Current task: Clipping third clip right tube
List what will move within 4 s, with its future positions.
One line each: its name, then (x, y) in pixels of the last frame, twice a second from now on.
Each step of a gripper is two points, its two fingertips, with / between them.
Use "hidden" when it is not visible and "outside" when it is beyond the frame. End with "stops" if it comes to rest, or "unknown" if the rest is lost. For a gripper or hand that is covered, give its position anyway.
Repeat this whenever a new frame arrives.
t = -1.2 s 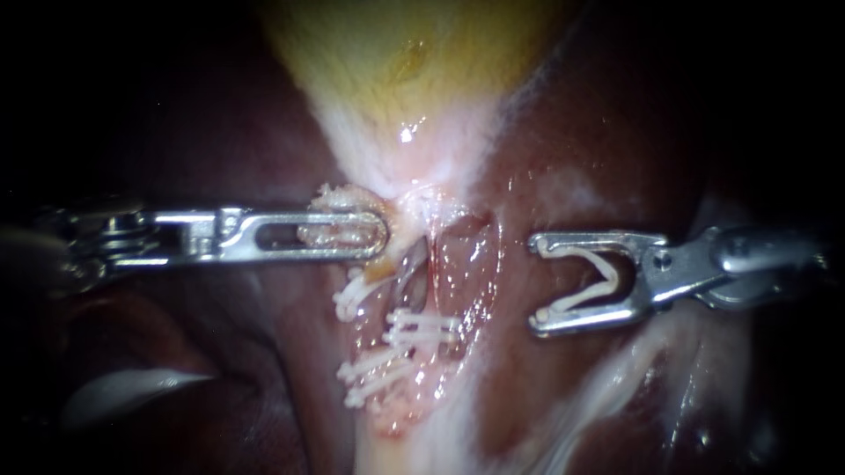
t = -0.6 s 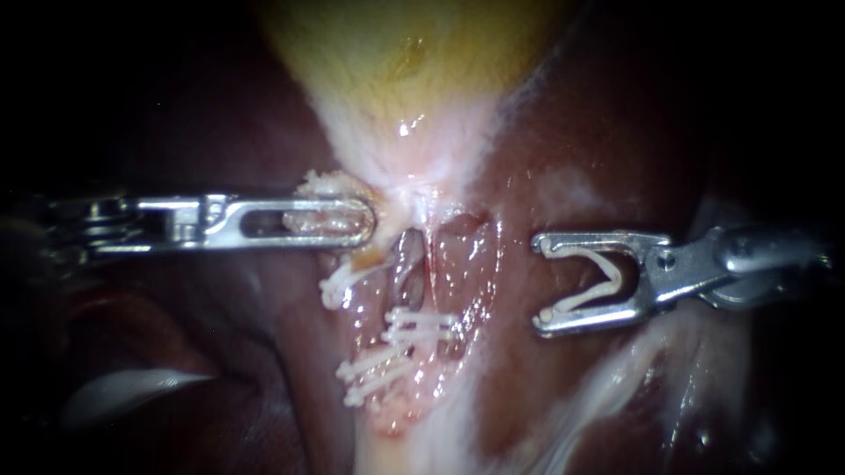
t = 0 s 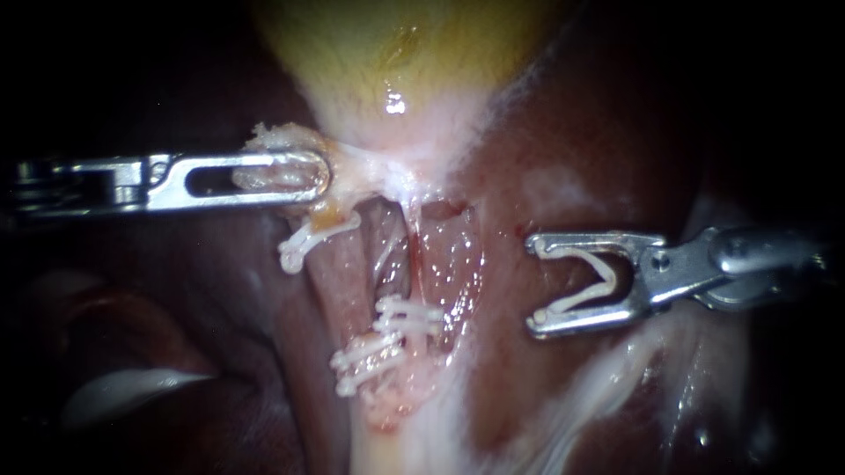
white surgical clip: (574, 281) (519, 256) (479, 258) (439, 260) (415, 259) (415, 254) (416, 249) stops
right gripper: (528, 243)/(529, 325) (478, 222)/(470, 296) (439, 227)/(433, 291) (401, 233)/(396, 286) (376, 235)/(373, 282) (373, 231)/(372, 277) (370, 228)/(371, 273) (365, 220)/(370, 264) (365, 238)/(369, 256)

